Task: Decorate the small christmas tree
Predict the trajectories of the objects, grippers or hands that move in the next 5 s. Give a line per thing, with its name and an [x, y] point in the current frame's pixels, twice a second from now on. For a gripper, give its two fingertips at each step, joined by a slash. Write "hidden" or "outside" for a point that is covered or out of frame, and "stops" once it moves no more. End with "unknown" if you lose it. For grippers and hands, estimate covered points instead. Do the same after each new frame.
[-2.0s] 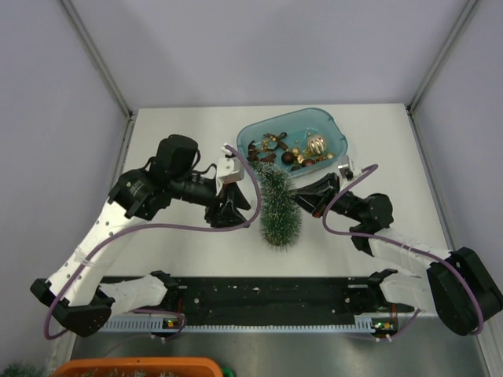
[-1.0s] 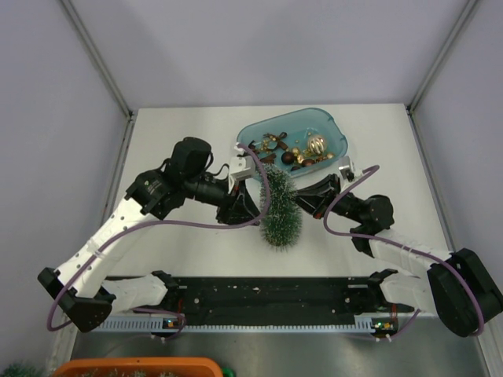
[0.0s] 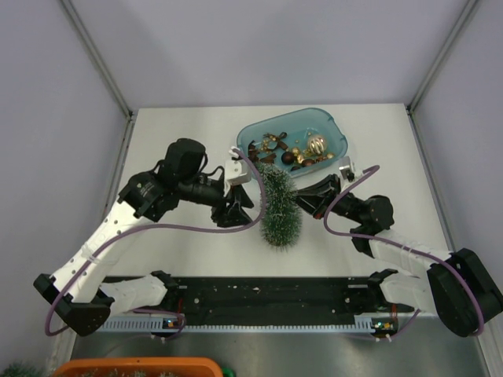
robot's left gripper: [253, 206]/[254, 223] [257, 211]/[256, 226] [260, 212]/[257, 231] [262, 215]/[262, 223] [264, 217]/[260, 236] [264, 223]/[264, 231] [257, 232]/[257, 232] [244, 220]/[244, 220] [244, 214]/[244, 214] [232, 218]/[232, 218] [239, 206]/[239, 206]

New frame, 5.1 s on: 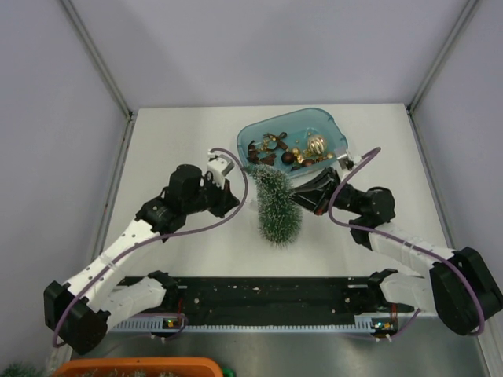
small green christmas tree: [277, 203] [261, 234] [250, 234] [248, 220] [253, 198] [260, 194] [265, 204] [266, 206] [262, 214] [256, 208] [251, 203]
thin wire light string: [261, 205] [252, 220] [244, 228] [248, 210] [250, 199] [250, 193] [260, 202] [259, 203] [257, 209] [248, 208] [242, 206]
robot's left gripper: [238, 202]/[238, 202] [249, 188]/[249, 188] [263, 167]/[263, 167] [272, 179]/[272, 179] [251, 196]/[251, 196] [242, 199]/[242, 199] [226, 179]/[227, 179] [230, 183]/[241, 190] [227, 170]/[245, 183] [200, 164]/[227, 180] [188, 164]/[216, 179]
robot's right gripper: [283, 193]/[283, 193] [264, 218]/[263, 218] [251, 221]/[251, 220] [246, 196]/[246, 196] [253, 185]/[253, 184] [263, 183]/[263, 183] [271, 191]/[271, 191] [270, 198]/[270, 198] [267, 202]/[267, 201] [262, 196]/[262, 196] [258, 200]/[258, 196]

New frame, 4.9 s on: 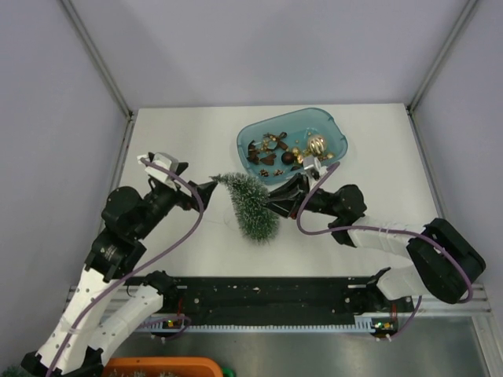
small green christmas tree: [251, 205] [244, 191] stops
brown ball ornament: [288, 158] [288, 158] [288, 158] [288, 158] [288, 158] [288, 159] [285, 164] [284, 166] [283, 165] [287, 164] [302, 167]
thin wire light string: [242, 207] [242, 196] stops
robot's left gripper: [189, 164]/[217, 180] [186, 163]/[215, 177] [186, 163]/[214, 177] [181, 164]/[210, 178] [177, 165]/[206, 178] [175, 166]/[204, 179] [175, 167]/[204, 181] [175, 167]/[204, 182] [171, 169]/[201, 184] [170, 170]/[200, 186] [169, 173]/[199, 189]
robot's right gripper: [258, 201]/[258, 197] [259, 189]/[264, 178] [269, 191]/[276, 180] [293, 169]/[303, 169] [291, 177]/[301, 178] [301, 161]/[309, 163] [318, 147]/[327, 151] [312, 158]/[322, 161] [306, 168]/[315, 172] [309, 158]/[312, 160] [331, 151]/[334, 152]

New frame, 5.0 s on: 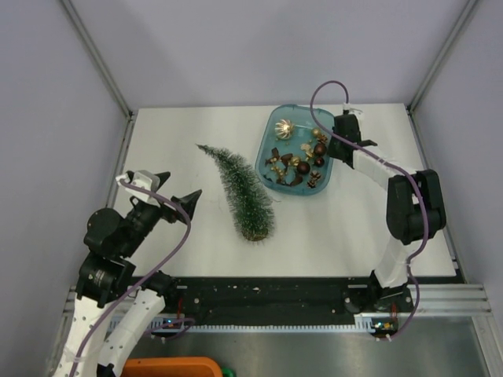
teal plastic tray: [296, 149] [310, 166] [328, 173] stops
brown ball ornament: [303, 167] [315, 181] [334, 189] [334, 189] hidden hidden hidden hidden hidden [329, 166] [306, 171]
robot's left gripper: [169, 173]/[199, 189] [169, 174]/[199, 190] [170, 175]/[200, 191] [177, 180]/[205, 195] [196, 184]/[219, 202] [200, 178]/[221, 202] [190, 179]/[212, 207] [190, 180]/[212, 207] [191, 181]/[213, 208] [191, 182]/[213, 207] [193, 187]/[216, 209]
robot's right gripper: [332, 151]/[335, 152] [346, 166]/[349, 167] [359, 171]/[368, 172] [322, 160]/[335, 159] [289, 174]/[301, 173] [304, 187]/[316, 187] [328, 186]/[342, 189] [332, 189]/[347, 191] [330, 188]/[342, 190] [328, 170]/[339, 171] [306, 175]/[315, 174]

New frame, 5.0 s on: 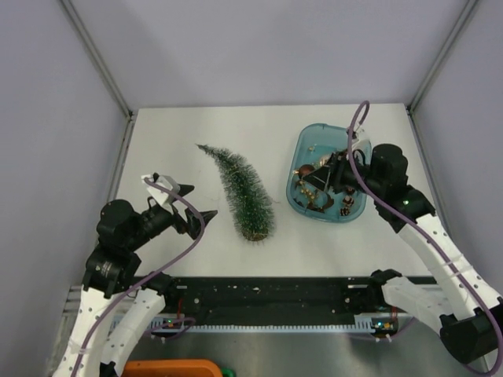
brown ball ornament: [306, 171] [290, 172] [288, 172] [284, 173] [279, 175] [274, 174] [270, 171] [267, 170] [268, 169] [272, 176] [275, 184]
robot's left gripper: [194, 187]/[216, 209] [200, 178]/[222, 193] [191, 162]/[216, 175] [202, 162]/[224, 171] [208, 161]/[226, 169] [214, 164]/[223, 167] [217, 166]/[220, 168] [221, 172]/[222, 172] stops
robot's right gripper: [303, 177]/[311, 175] [288, 177]/[294, 174] [285, 177]/[292, 174] [285, 178]/[291, 174] [279, 181]/[285, 176] [272, 181]/[278, 177] [269, 177]/[275, 173] [264, 176]/[269, 172] [266, 175]/[273, 170] [271, 182]/[278, 178] [273, 189]/[280, 184]

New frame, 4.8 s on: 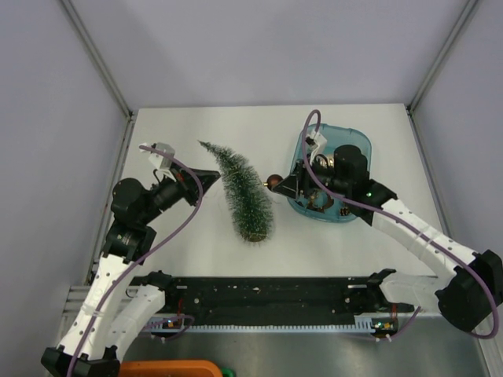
brown ball ornament: [274, 182] [276, 187] [275, 193] [274, 197] [271, 191] [266, 182] [267, 176] [271, 178] [274, 187] [273, 191] [273, 192]
robot's right gripper: [273, 188]/[279, 183] [275, 192]/[281, 187] [272, 191]/[277, 186] [273, 203]/[279, 198] [272, 200]/[278, 196] [265, 189]/[270, 183] [262, 182]/[268, 176] [271, 184]/[278, 178] [273, 192]/[279, 187] [273, 196]/[279, 191] [273, 196]/[279, 191]

